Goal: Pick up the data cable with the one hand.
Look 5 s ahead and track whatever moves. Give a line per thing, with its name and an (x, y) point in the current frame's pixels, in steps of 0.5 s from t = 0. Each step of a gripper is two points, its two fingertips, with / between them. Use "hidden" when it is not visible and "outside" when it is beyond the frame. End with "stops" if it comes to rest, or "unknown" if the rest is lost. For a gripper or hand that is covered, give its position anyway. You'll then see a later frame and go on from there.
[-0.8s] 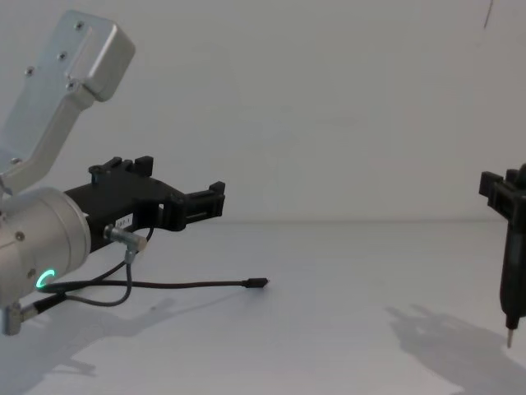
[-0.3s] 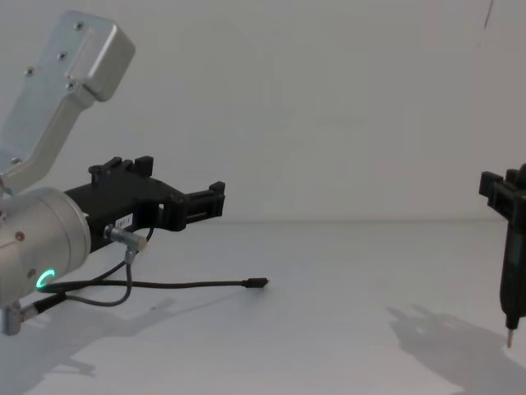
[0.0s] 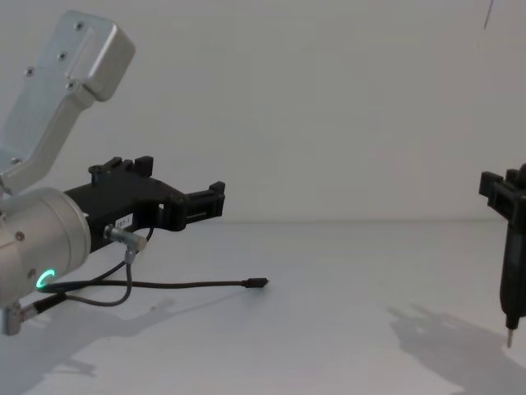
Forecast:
black data cable: (131, 265) (131, 265) (131, 265) (131, 265) (131, 265) (131, 265) (128, 265) (126, 263) (129, 261) (133, 277) (148, 292)
black voltage tester pen: (518, 251) (518, 251) (518, 251) (518, 251) (518, 251) (518, 251) (518, 251) (518, 251) (518, 251) (518, 251) (514, 238)
left gripper: (147, 161)/(219, 188) (138, 170)/(210, 199) (113, 212)/(176, 254) (130, 233)/(182, 277) (147, 253)/(188, 300) (162, 272)/(190, 317) (167, 288)/(181, 309) (167, 295)/(171, 304) (166, 290)/(169, 301) (150, 318)/(153, 331) (165, 341)/(167, 355)
right gripper: (485, 183)/(510, 177) (485, 183)/(510, 177) (485, 183)/(510, 177) (485, 183)/(510, 177) (485, 183)/(510, 177) (485, 183)/(510, 177) (485, 183)/(510, 177) (485, 183)/(510, 177) (485, 183)/(510, 177) (485, 183)/(510, 177) (482, 169)/(507, 165)

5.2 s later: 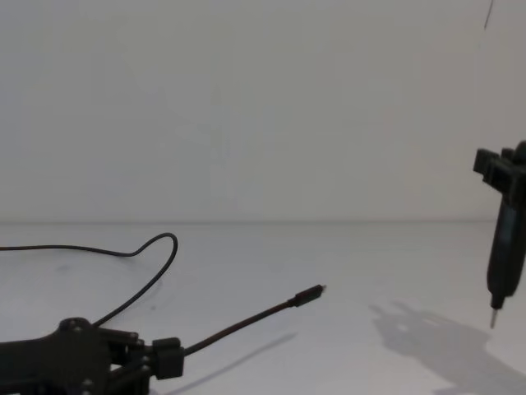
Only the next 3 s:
black data cable: (156, 297) (164, 295) (170, 294) stops
black voltage tester pen: (511, 230) (482, 179) (452, 157) (422, 162) (398, 168) (386, 175) (392, 183)
left gripper: (178, 347)/(181, 362) (202, 344)/(205, 359) (216, 342)/(218, 356) (220, 342)/(223, 355) stops
right gripper: (480, 160)/(505, 156) (455, 107)/(479, 108) (428, 85)/(452, 89) (404, 92)/(427, 97) (382, 99)/(405, 105) (371, 106)/(393, 113) (378, 116)/(400, 123)

